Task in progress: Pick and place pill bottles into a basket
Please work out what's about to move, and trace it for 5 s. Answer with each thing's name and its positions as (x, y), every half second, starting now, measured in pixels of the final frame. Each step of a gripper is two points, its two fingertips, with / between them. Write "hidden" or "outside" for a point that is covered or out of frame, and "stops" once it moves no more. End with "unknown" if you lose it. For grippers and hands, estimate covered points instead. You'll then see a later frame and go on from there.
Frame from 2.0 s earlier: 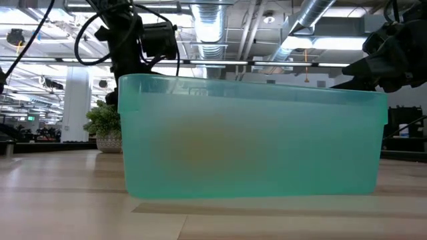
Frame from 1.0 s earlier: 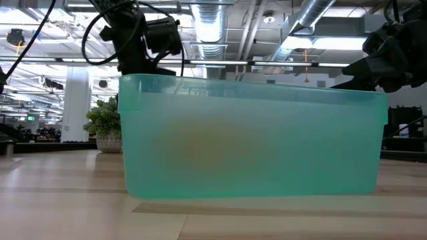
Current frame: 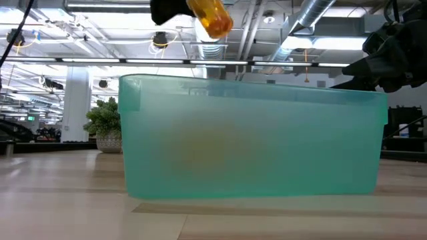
amber pill bottle: (208, 12) (198, 26) (179, 69) (162, 127) (157, 139) stops
translucent teal plastic bin: (251, 138) (251, 138) (247, 138) (235, 137) (230, 136) stops
robot's left gripper: (204, 15)/outside (198, 22)/outside (178, 75)/(180, 54) (160, 117)/(158, 105) (161, 127)/(155, 117) (183, 92)/(180, 81) outside outside outside outside (11, 139)/outside

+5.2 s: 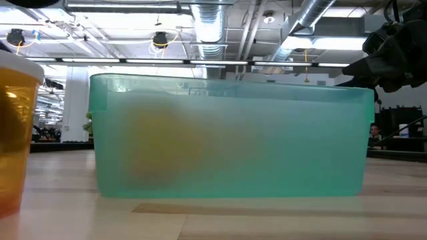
amber pill bottle: (9, 132) (76, 67) (142, 1) (218, 34) (246, 78) (247, 117) (243, 132) (243, 135) (246, 133) (252, 118) (260, 102)
robot's left gripper: (35, 135)/outside (54, 90)/(12, 59) outside (217, 30)/(223, 20) (254, 82)/(263, 75) (253, 108)/(262, 103) (251, 113)/(259, 108) (252, 115)/(260, 109) (252, 116)/(261, 109) (257, 110)/(266, 102) (257, 87)/(265, 82)

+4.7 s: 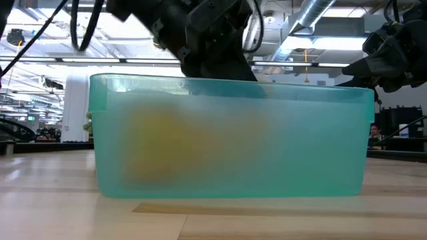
amber pill bottle: (255, 109) (263, 98) (267, 110) (269, 138) (272, 143) stops
robot's left gripper: (254, 105)/(263, 100) (256, 88)/(264, 82) (272, 118)/(283, 114) (276, 121)/(288, 118) (271, 124)/(287, 120) (240, 46)/(250, 35) (142, 49)/(136, 42) (121, 59)/(105, 40) (119, 73)/(102, 61) (136, 80)/(123, 74) (135, 85)/(125, 79)

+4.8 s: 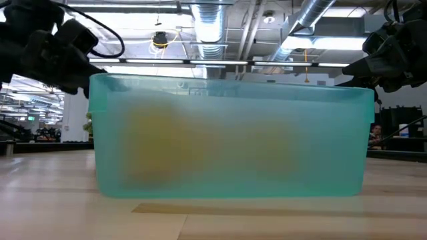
robot's left gripper: (133, 89)/(122, 82) (137, 88)/(126, 81) (137, 55)/(125, 47) (124, 32)/(111, 21) (115, 30)/(103, 18) (114, 46)/(103, 34) (116, 62)/(110, 53) stops

